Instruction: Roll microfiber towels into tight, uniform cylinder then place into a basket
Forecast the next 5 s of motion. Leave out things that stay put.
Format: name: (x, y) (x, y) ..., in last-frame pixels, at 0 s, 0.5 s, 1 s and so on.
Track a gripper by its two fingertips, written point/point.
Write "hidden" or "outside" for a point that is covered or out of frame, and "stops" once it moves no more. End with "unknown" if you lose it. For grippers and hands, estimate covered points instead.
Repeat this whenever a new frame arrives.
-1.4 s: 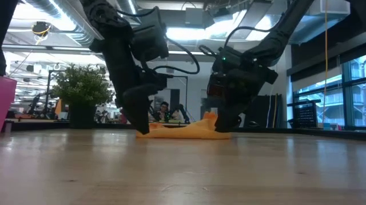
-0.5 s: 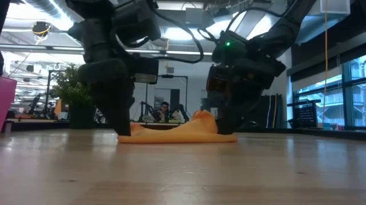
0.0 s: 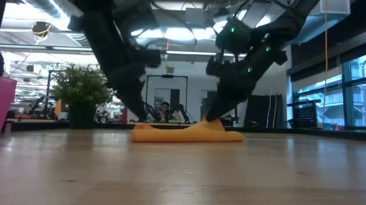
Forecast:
robot's left gripper: (144, 118)/(145, 118) (144, 129)/(146, 130) (147, 110)/(148, 111) (141, 132)/(142, 134) (147, 138)/(148, 138) (156, 105)/(158, 105) (139, 121)/(141, 122) (132, 130)/(134, 131) (136, 129)/(138, 130) (146, 120)/(148, 121) (155, 119)/(156, 119)
robot's right gripper: (207, 118)/(208, 120) (209, 133)/(211, 133) (219, 98)/(217, 98) (231, 140)/(224, 137) (223, 140)/(220, 136) (218, 114)/(216, 113) (219, 127)/(215, 125) (217, 137)/(215, 134) (217, 137)/(215, 134) (219, 137)/(216, 136) (214, 132)/(214, 134)

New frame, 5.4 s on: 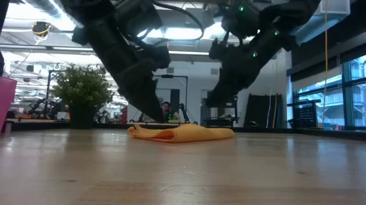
orange microfiber towel: (181, 133) (182, 133) (188, 133) (185, 134) (185, 134) (185, 134) (184, 134) (183, 134) (183, 134) (183, 134) (190, 133)
robot's left gripper: (162, 121)/(164, 121) (157, 139)/(158, 140) (153, 140)/(153, 141) (149, 118)/(148, 118) (159, 105)/(158, 104) (163, 119)/(158, 122) (165, 118)/(161, 121) (156, 125)/(153, 127) (154, 127)/(152, 129) (149, 146)/(146, 152) (145, 142)/(145, 143)
robot's right gripper: (207, 104)/(209, 106) (220, 137)/(221, 135) (224, 140)/(224, 139) (224, 130)/(222, 129) (226, 113)/(221, 113) (242, 132)/(227, 125) (233, 144)/(224, 137) (223, 139)/(223, 139) (222, 139)/(222, 139) (222, 139)/(222, 138) (226, 139)/(226, 139)

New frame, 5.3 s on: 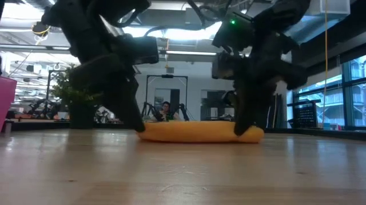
orange microfiber towel: (200, 132) (197, 126) (205, 126) (214, 127) (217, 128) (222, 130) (221, 129) (218, 130) (217, 130) stops
robot's left gripper: (143, 130)/(143, 130) (155, 116)/(155, 116) (154, 118)/(154, 118) (165, 120)/(165, 120) (175, 123)/(175, 123) (173, 140)/(173, 140) (171, 143)/(171, 143) (171, 144)/(171, 144) stops
robot's right gripper: (238, 135)/(237, 135) (227, 116)/(227, 116) (242, 122)/(242, 122) (243, 122)/(243, 122) (242, 122)/(242, 122) (242, 123)/(242, 123) (242, 123)/(242, 123) (239, 127)/(239, 127) (244, 136)/(244, 136) (239, 135)/(240, 136) (234, 118)/(236, 120)

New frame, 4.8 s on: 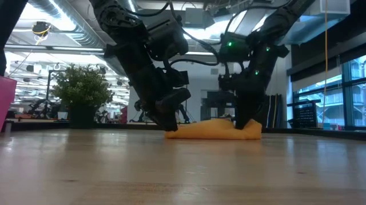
orange microfiber towel: (214, 130) (218, 127) (219, 127) (217, 129) (218, 130) (219, 129) (217, 130) (210, 132) (208, 132) stops
robot's left gripper: (170, 145)/(170, 145) (169, 145)/(169, 145) (169, 145)/(169, 145) (169, 145)/(169, 145) (169, 146)/(169, 146) (169, 146)/(169, 146) (169, 146)/(169, 146) (164, 142)/(164, 142) (161, 140)/(161, 140) (155, 132)/(157, 134) (169, 105)/(170, 106)
robot's right gripper: (238, 131)/(240, 132) (235, 116)/(238, 117) (235, 93)/(233, 97) (235, 124)/(235, 125) (228, 121)/(228, 122) (237, 100)/(233, 104) (233, 124)/(229, 125) (232, 141)/(229, 141) stops

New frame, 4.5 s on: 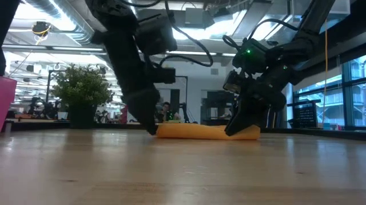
robot's left gripper: (155, 132)/(157, 134) (169, 105)/(170, 106) (175, 113)/(175, 116) (174, 124)/(173, 129) (164, 133)/(163, 137) (162, 139)/(162, 139) (160, 140)/(160, 140) stops
robot's right gripper: (233, 141)/(229, 142) (233, 140)/(229, 141) (233, 140)/(229, 141) (232, 140)/(229, 141) (232, 139)/(229, 141) (231, 139)/(228, 140) (229, 133)/(223, 135) (247, 121)/(235, 121) (250, 138)/(240, 131) (248, 141)/(239, 133) (241, 141)/(239, 139)

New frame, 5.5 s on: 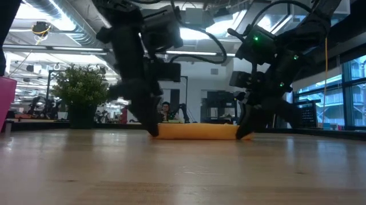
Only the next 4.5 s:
orange microfiber towel: (202, 132) (199, 128) (198, 128) (197, 128) (198, 128) (197, 128) (197, 128) (198, 128) (200, 127) (202, 124)
robot's left gripper: (156, 135)/(156, 135) (163, 121)/(163, 121) (164, 122)/(164, 122) (151, 121)/(151, 121) (154, 126)/(154, 126) (162, 124)/(162, 124) (152, 124)/(152, 124) (152, 125)/(152, 125) (149, 131)/(149, 131) (150, 131)/(150, 131)
robot's right gripper: (240, 140)/(239, 139) (241, 141)/(241, 140) (242, 141)/(241, 141) (242, 141)/(241, 141) (242, 141)/(241, 141) (242, 141)/(242, 141) (243, 142)/(242, 141) (244, 142)/(239, 139) (243, 125)/(242, 125) (239, 108)/(239, 108)

